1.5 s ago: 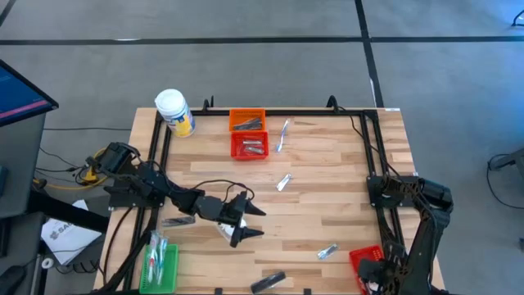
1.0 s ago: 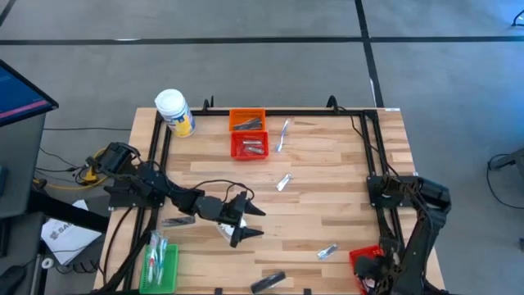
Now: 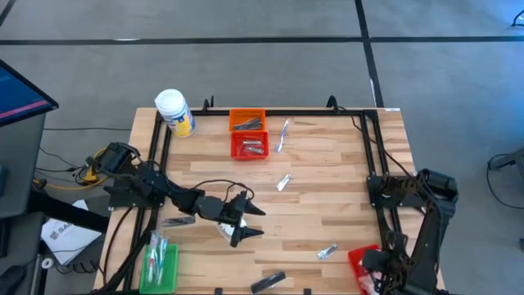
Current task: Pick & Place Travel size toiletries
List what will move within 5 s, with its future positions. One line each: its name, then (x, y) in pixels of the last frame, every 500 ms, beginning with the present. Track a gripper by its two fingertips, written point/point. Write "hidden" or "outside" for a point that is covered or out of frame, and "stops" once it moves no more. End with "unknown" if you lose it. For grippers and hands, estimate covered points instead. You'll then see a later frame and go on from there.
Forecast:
robot's right gripper: (383, 255)/(383, 255) (380, 265)/(380, 265) (381, 271)/(382, 269) (381, 264)/(384, 255) (365, 243)/(365, 243) (364, 234)/(364, 234) (366, 242)/(367, 240) (365, 256)/(367, 244) (367, 253)/(368, 249) (370, 256)/(370, 256) (375, 272)/(375, 272)

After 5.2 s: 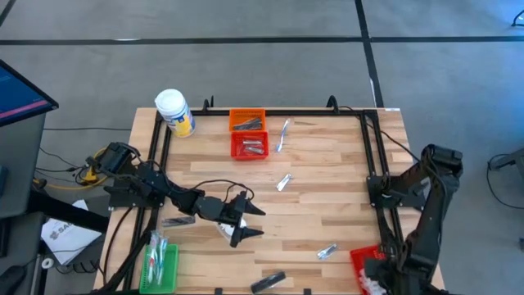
robot's right gripper: (380, 283)/(380, 283) (379, 278)/(380, 274) (379, 283)/(381, 268) (372, 264)/(374, 255) (368, 253)/(368, 253) (365, 256)/(365, 256) (366, 260)/(366, 260) (364, 265)/(364, 265) (364, 274)/(364, 274) (365, 266)/(365, 266) (363, 266)/(363, 266)

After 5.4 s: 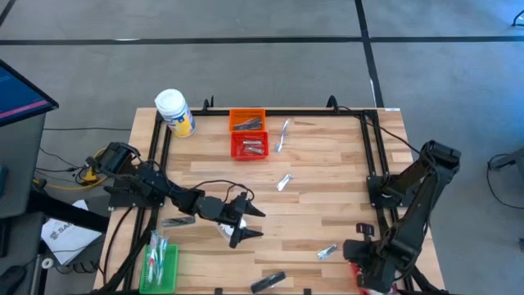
robot's right gripper: (350, 258)/(350, 258) (343, 257)/(343, 257) (333, 256)/(333, 254) (336, 255)/(333, 245) (334, 258)/(330, 244) (331, 255)/(329, 242) (334, 250)/(332, 239) (331, 255)/(328, 241) (332, 254)/(329, 240) (329, 249)/(326, 235) (322, 243)/(319, 229)

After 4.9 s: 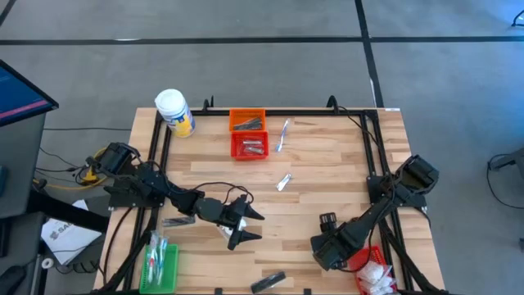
wrapped nail clipper: hidden hidden hidden hidden hidden hidden hidden hidden (263, 169) (260, 152) hidden
robot's left gripper: (264, 220)/(262, 238) (264, 220)/(262, 238) (264, 220)/(262, 238) (264, 220)/(262, 238) (264, 221)/(261, 238) (252, 214)/(248, 233) (244, 212)/(241, 230) (240, 214)/(237, 232) (235, 212)/(234, 230) stops
robot's right gripper: (323, 243)/(321, 230) (318, 240)/(315, 226) (319, 242)/(318, 229) (321, 242)/(320, 232) (322, 239)/(322, 235) (313, 240)/(312, 237) (298, 225)/(296, 221) (280, 196)/(279, 192) (261, 168)/(260, 165) (250, 145)/(250, 141) (247, 142)/(247, 139)

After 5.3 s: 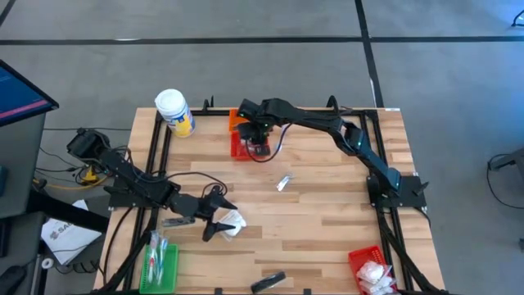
robot's right gripper: (253, 143)/(252, 140) (248, 150)/(248, 147) (248, 149)/(248, 146) (250, 150)/(250, 146) (254, 150)/(254, 147) (255, 155)/(254, 146) (268, 151)/(268, 141) (280, 156)/(280, 146) (271, 173)/(270, 162) (259, 203)/(255, 190) (265, 205)/(262, 193)

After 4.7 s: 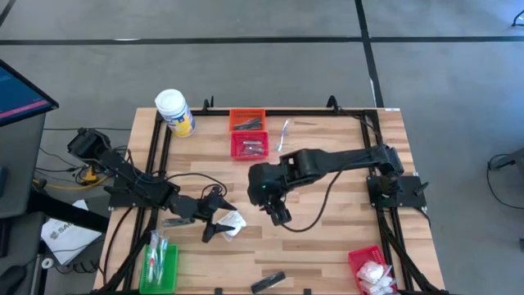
wrapped black comb: (178, 221) (178, 221) (178, 221) (178, 221) (178, 221) (178, 221) (178, 221) (178, 221) (181, 220) (196, 211) (205, 200)
robot's left gripper: (237, 211)/(235, 229) (240, 209)/(238, 226) (245, 210)/(244, 225) (247, 213)/(247, 215) (240, 218)/(240, 218) (215, 219)/(215, 219) (191, 221)/(191, 221) (184, 220)/(184, 220) (187, 220)/(187, 220) (202, 212)/(202, 212) (216, 199)/(216, 199)
robot's right gripper: (261, 209)/(256, 196) (267, 203)/(263, 191) (270, 193)/(266, 180) (276, 181)/(275, 169) (273, 186)/(271, 174) (273, 186)/(271, 174) (273, 186)/(271, 174) (275, 187)/(273, 175) (275, 187)/(273, 175) (276, 187)/(274, 176) (285, 188)/(285, 178)

